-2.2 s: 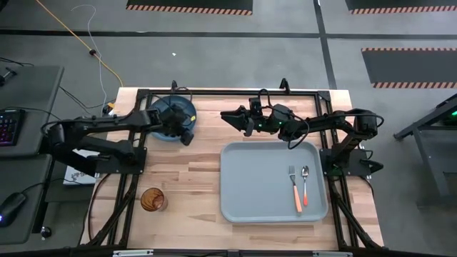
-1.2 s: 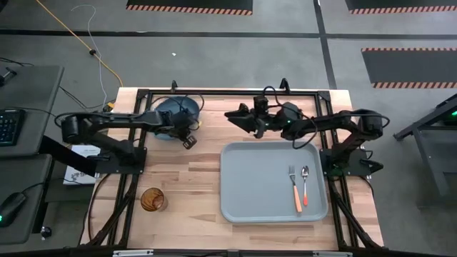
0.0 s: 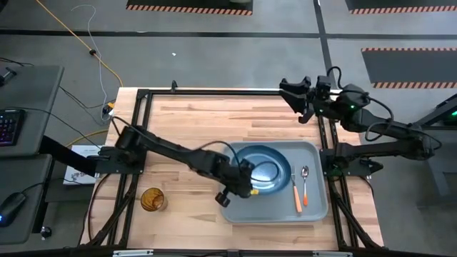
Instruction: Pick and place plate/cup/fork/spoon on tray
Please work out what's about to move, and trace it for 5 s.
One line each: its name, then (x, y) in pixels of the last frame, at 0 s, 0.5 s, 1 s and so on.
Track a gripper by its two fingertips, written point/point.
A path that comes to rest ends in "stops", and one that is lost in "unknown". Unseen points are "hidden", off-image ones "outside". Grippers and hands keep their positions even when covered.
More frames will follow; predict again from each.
blue plate: (261, 170) (263, 179) (265, 184) stops
robot's left gripper: (246, 189)/(246, 189) (247, 202)/(247, 202) (248, 202)/(246, 205) (238, 188)/(234, 197) (229, 152)/(229, 159) (214, 139)/(214, 145) (214, 139)/(214, 145) (214, 139)/(214, 145) (214, 140)/(214, 146) (214, 137)/(214, 143) (181, 165)/(178, 179)
robot's right gripper: (280, 91)/(280, 85) (276, 92)/(277, 87) (266, 96)/(268, 93) (264, 108)/(264, 106) (278, 166)/(280, 164) (303, 211)/(303, 210) (299, 173)/(299, 173) (272, 153)/(272, 153) (247, 144)/(247, 144) (244, 142)/(244, 142) (244, 142)/(244, 142)

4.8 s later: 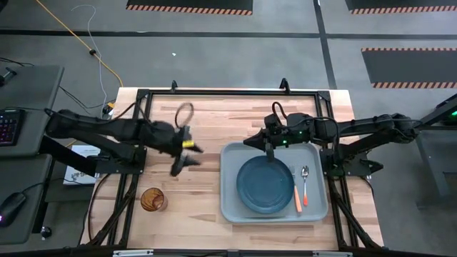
amber glass cup: (154, 200) (154, 200) (154, 200) (154, 200) (166, 192) (212, 160) (233, 156) (231, 155) (233, 155) stops
robot's left gripper: (203, 152)/(202, 163) (161, 180)/(157, 195) (156, 184)/(153, 199) (156, 188)/(154, 199) (165, 186)/(165, 186) (217, 146)/(217, 146) (236, 146)/(236, 146) (233, 146)/(233, 146) (235, 147)/(235, 148) (236, 146)/(236, 148) (238, 142)/(238, 150)
robot's right gripper: (244, 142)/(244, 142) (245, 143)/(245, 143) (245, 144)/(245, 144) (245, 144)/(245, 144) (245, 143)/(245, 143) (262, 126)/(262, 126) (273, 120)/(273, 120) stops

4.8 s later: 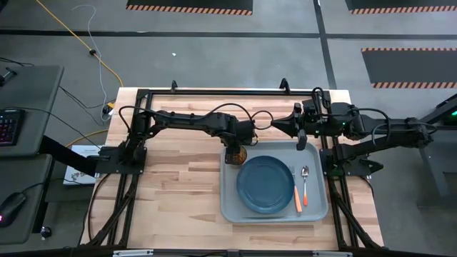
robot's left gripper: (236, 144)/(237, 150) (244, 137)/(244, 147) (245, 127)/(246, 137) (239, 110)/(242, 121) (203, 120)/(202, 132) (173, 119)/(171, 129) (166, 124)/(163, 132) (173, 138)/(173, 139) (177, 147)/(177, 147) stops
robot's right gripper: (271, 123)/(271, 123) (271, 123)/(271, 123) (271, 123)/(271, 123) (271, 123)/(271, 123) (271, 122)/(271, 122) (271, 122)/(271, 122) (271, 123)/(271, 123) (271, 123)/(271, 123) (271, 124)/(271, 124) (274, 127)/(274, 127) (287, 129)/(287, 129)

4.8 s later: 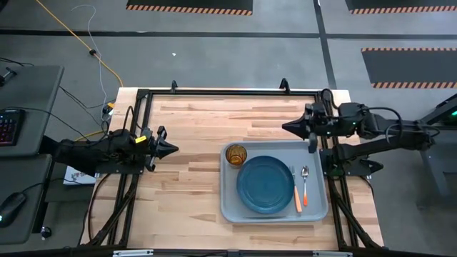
robot's right gripper: (282, 126)/(282, 126) (295, 139)/(295, 139) (300, 146)/(300, 146) (289, 145)/(289, 145) (286, 146)/(286, 146) stops

